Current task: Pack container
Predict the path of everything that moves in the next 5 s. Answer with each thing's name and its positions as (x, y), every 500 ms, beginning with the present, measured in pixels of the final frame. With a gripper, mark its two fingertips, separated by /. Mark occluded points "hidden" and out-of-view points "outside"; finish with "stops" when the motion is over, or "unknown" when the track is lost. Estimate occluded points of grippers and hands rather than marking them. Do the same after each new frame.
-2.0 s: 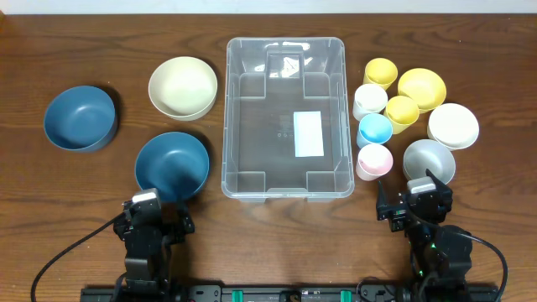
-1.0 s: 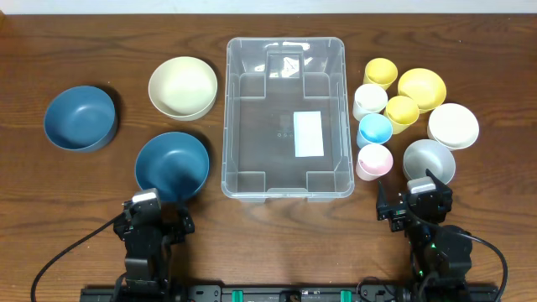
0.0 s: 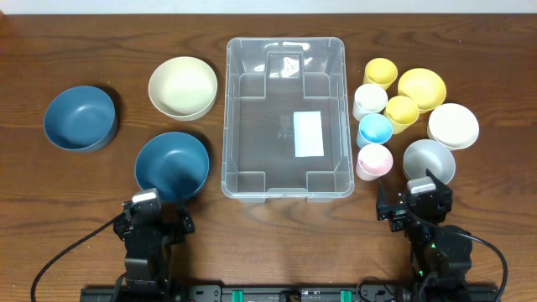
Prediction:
robot's left gripper: (136, 206)/(178, 197) (136, 206)/(178, 197) (136, 206)/(178, 196) (136, 206)/(178, 197) (136, 209)/(178, 200) (136, 210)/(178, 200) (136, 210)/(178, 200) (136, 210)/(178, 200) (139, 188)/(183, 181) (127, 175)/(175, 168) (139, 167)/(185, 161)

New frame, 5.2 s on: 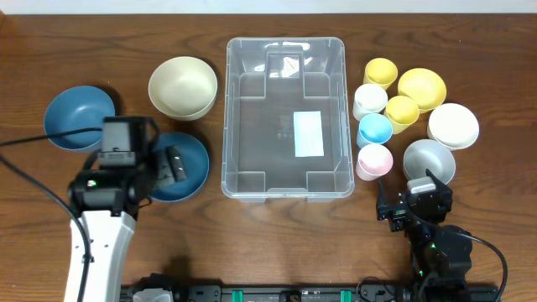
dark blue bowl: (172, 167) (172, 167) (172, 167) (168, 165) (150, 155) (150, 124) (208, 72) (275, 57) (286, 71) (298, 86) (295, 101)
robot's left gripper: (127, 177)/(171, 162) (128, 196)/(161, 171) (142, 209)/(170, 182) (151, 192)/(155, 189) (135, 194)/(136, 193) (107, 143)/(108, 143) (175, 67)/(176, 67) (251, 58)/(252, 58) (261, 81)/(262, 81) (262, 83)/(267, 83) (252, 66)/(265, 65)

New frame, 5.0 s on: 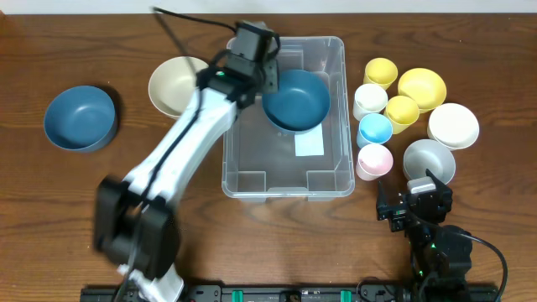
large cream bowl: (183, 88) (183, 88) (183, 88) (183, 88) (183, 89) (179, 78) (166, 47) (248, 61) (307, 80) (301, 90) (297, 96)
robot's left gripper: (252, 66)/(265, 65) (134, 87)/(174, 75) (126, 105)/(162, 77) (151, 125)/(177, 97) (165, 124)/(175, 113) (170, 117)/(170, 117) (138, 78)/(138, 77) (233, 70)/(234, 70) (269, 89)/(270, 89) (261, 89)/(282, 86) (252, 123)/(266, 122)

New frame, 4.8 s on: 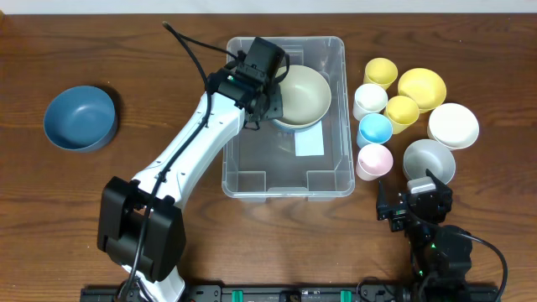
robot's left gripper: (252, 112)/(271, 109) (278, 135)/(278, 135) (294, 136)/(295, 137) (301, 132)/(302, 132) (297, 126)/(298, 126) (305, 132)/(306, 132) (214, 90)/(216, 89) (66, 129)/(86, 89) (50, 151)/(65, 110) (59, 156)/(74, 119) (71, 153)/(74, 146)

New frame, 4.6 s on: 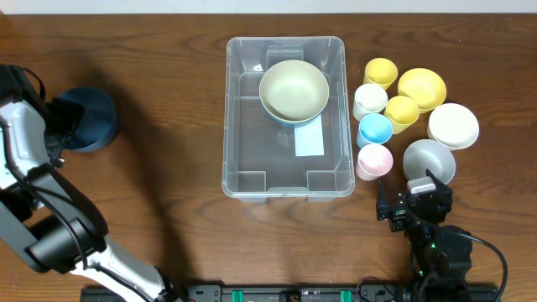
dark blue bowl: (81, 118) (82, 117) (104, 96) (158, 43) (211, 51) (265, 75) (296, 89) stops
robot's left gripper: (62, 159)/(77, 121) (72, 151)/(73, 147) (75, 134)/(76, 133) (111, 59)/(112, 58) (247, 72)/(248, 71) (265, 85)/(268, 85) (246, 75)/(264, 72) (107, 91)/(151, 68) (75, 109)/(117, 81) stops
robot's right gripper: (378, 181)/(424, 171) (378, 181)/(424, 171) (378, 181)/(424, 171) (378, 181)/(424, 171) (378, 181)/(424, 171) (378, 181)/(424, 171) (378, 181)/(424, 171) (378, 181)/(424, 171) (378, 181)/(424, 171) (377, 178)/(423, 168) (354, 186)/(394, 159)

